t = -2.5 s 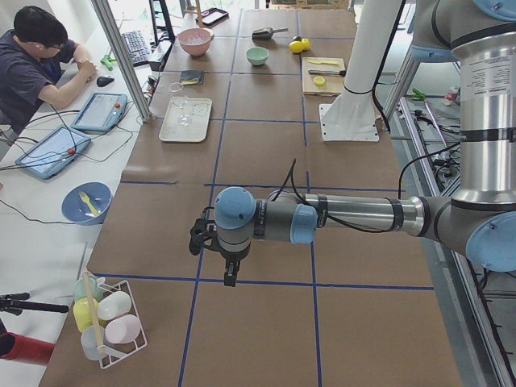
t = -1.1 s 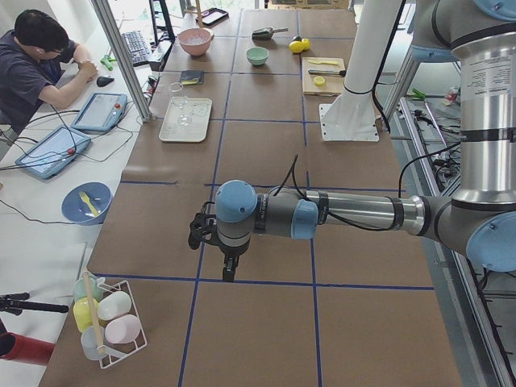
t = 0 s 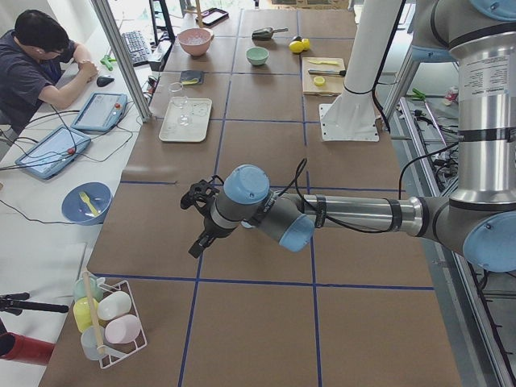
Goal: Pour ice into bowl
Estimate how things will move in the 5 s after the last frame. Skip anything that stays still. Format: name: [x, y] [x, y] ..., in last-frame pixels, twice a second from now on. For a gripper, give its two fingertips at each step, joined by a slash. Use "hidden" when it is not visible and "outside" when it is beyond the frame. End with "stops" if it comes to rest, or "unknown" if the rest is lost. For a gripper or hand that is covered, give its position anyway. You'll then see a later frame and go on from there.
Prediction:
green bowl: [257, 56] [257, 56] [257, 56] [257, 56] [257, 56] [257, 57] [255, 60] [251, 66] [250, 77] [251, 98] [252, 112]
robot's left gripper: [194, 248]/[214, 226] [205, 273]/[222, 248] [209, 273]/[224, 248] stops
robot's right gripper: [257, 9]/[255, 4] [260, 24]/[257, 19] [261, 42]/[259, 36] [257, 51]/[256, 45] [256, 53]/[256, 50] [256, 53]/[255, 51] [254, 52]/[254, 51] [252, 52]/[251, 52] [248, 68]/[248, 67] [251, 90]/[251, 90] [253, 103]/[253, 103]

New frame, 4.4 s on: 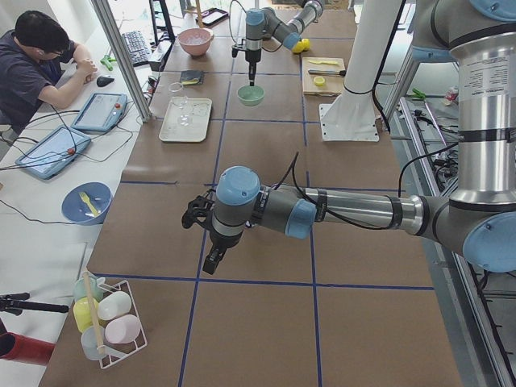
green bowl: [251, 95] [252, 111] stops
robot's left gripper: [211, 270]/[226, 244] [212, 270]/[227, 245] [212, 270]/[227, 245] [216, 274]/[230, 248] [213, 270]/[226, 244] [214, 251]/[221, 224] [207, 208]/[215, 183] [208, 186]/[221, 164] [213, 199]/[224, 177] [220, 200]/[227, 179] [230, 207]/[234, 186]
robot's right gripper: [251, 85]/[251, 85] [253, 102]/[253, 102] [254, 105]/[254, 104] [245, 99]/[247, 93] [228, 65]/[229, 57] [232, 31]/[229, 24] [243, 16]/[238, 9] [245, 15]/[240, 8] [248, 16]/[243, 9] [252, 13]/[250, 6] [256, 12]/[254, 5]

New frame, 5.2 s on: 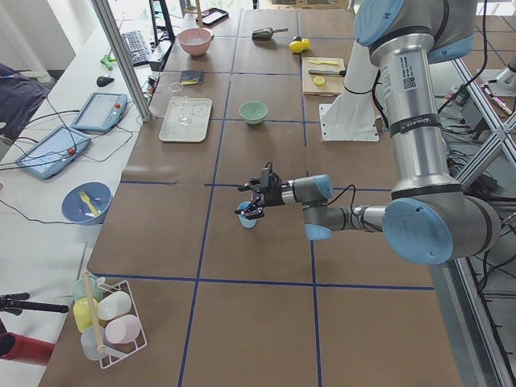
light blue cup: [248, 214] [248, 214] [248, 214] [248, 214] [248, 214] [248, 214] [247, 214] [247, 210] [247, 201] [246, 179] [246, 158]
robot's left gripper: [236, 212]/[239, 191] [241, 216]/[244, 196] [243, 222]/[246, 203] [245, 224]/[247, 205] [246, 226]/[248, 207] [245, 226]/[248, 207] [245, 227]/[247, 208] [244, 223]/[245, 209] [243, 214]/[245, 201] [242, 191]/[247, 181] [240, 158]/[246, 150]

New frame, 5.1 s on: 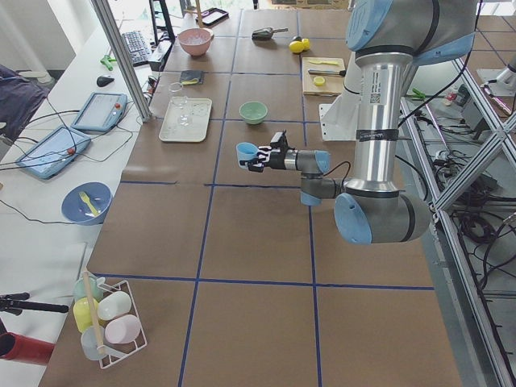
light blue cup: [246, 155] [244, 124] [243, 112] [242, 112] [241, 111] [241, 109] [243, 107] [245, 106] [245, 104] [241, 100] [241, 105]
robot's left gripper: [240, 153]/[246, 145] [237, 122]/[243, 119] [237, 110]/[243, 111] [236, 102]/[242, 109] [235, 100]/[240, 111] [234, 105]/[238, 118] [236, 101]/[239, 115] [240, 100]/[242, 114] [241, 99]/[243, 113] [235, 93]/[239, 104] [234, 94]/[242, 97]

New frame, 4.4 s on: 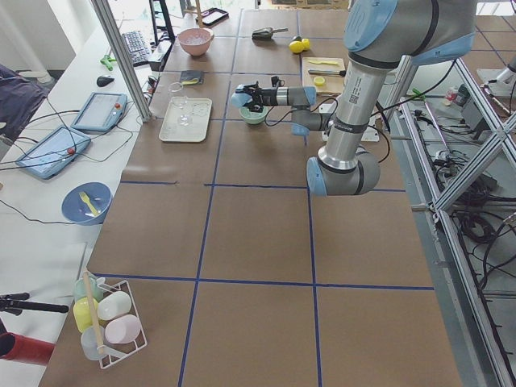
light blue cup: [241, 99] [241, 104] [241, 109] [240, 137] [239, 169] [238, 201] [236, 211] [235, 214] [235, 214] [238, 214] [240, 214]
robot's left gripper: [236, 93]/[239, 106] [233, 93]/[241, 99] [235, 107]/[244, 104] [234, 146]/[242, 138] [234, 188]/[240, 177] [234, 212]/[238, 199] [233, 223]/[236, 209] [231, 224]/[234, 210] [231, 225]/[234, 211] [234, 223]/[237, 210] [235, 224]/[239, 210]

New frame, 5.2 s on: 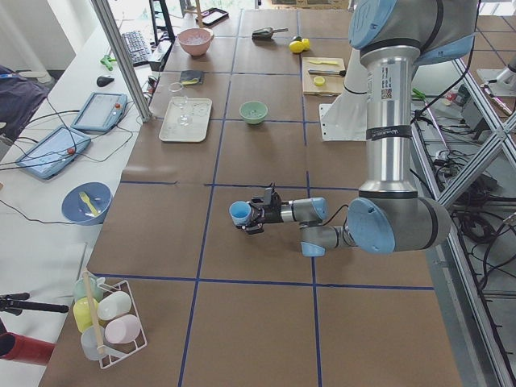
robot's left gripper: [236, 225]/[240, 208] [235, 222]/[239, 203] [233, 212]/[237, 192] [216, 201]/[226, 184] [177, 198]/[194, 188] [152, 227]/[174, 213] [202, 279]/[213, 252] [230, 286]/[236, 256] stops
robot's right gripper: [261, 8]/[261, 1] [260, 8]/[261, 1] [260, 8]/[260, 1] [259, 8]/[260, 1] [259, 8]/[260, 1] [256, 7]/outside [249, 7]/[248, 2] [246, 19]/[243, 14] [251, 48]/[249, 41] [251, 82]/[252, 72] [250, 103]/[252, 94]

